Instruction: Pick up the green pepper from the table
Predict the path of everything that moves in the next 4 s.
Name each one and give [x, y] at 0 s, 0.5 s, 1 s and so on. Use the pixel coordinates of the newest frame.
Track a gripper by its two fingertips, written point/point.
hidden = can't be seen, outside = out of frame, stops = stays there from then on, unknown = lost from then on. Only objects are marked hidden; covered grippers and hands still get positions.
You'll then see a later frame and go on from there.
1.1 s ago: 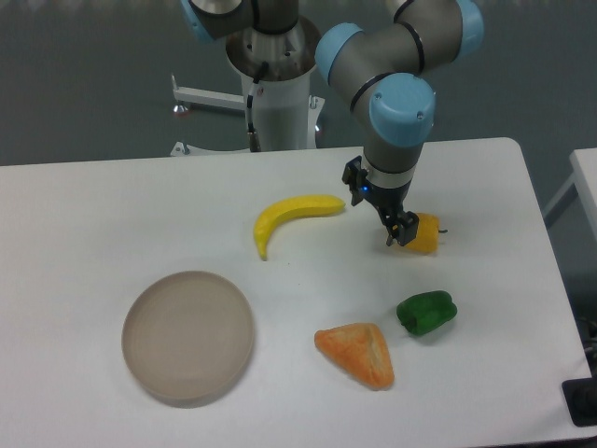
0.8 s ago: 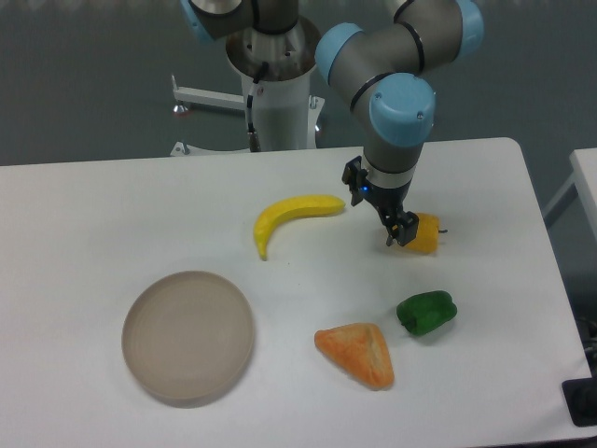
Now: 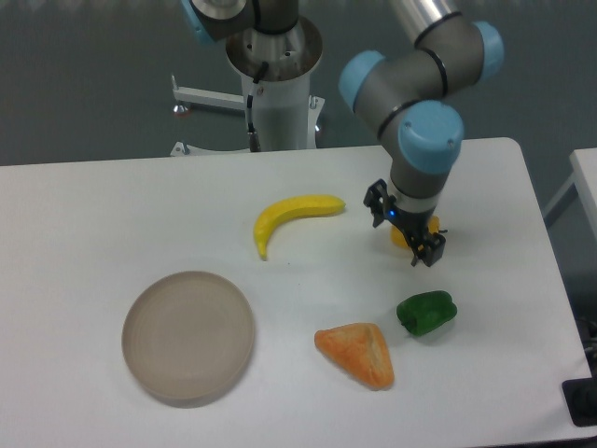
green pepper: [426, 313] [426, 313] [426, 313] [426, 313] [428, 323] [408, 293] [382, 243] [378, 230] [380, 229]
gripper: [413, 259]/[378, 224] [450, 306]/[412, 271] [449, 312]/[412, 277] [455, 328]/[418, 293] [443, 334]/[422, 312] [417, 300]/[406, 291] [386, 242]/[375, 233] [391, 229]/[381, 220] [390, 236]/[379, 226]

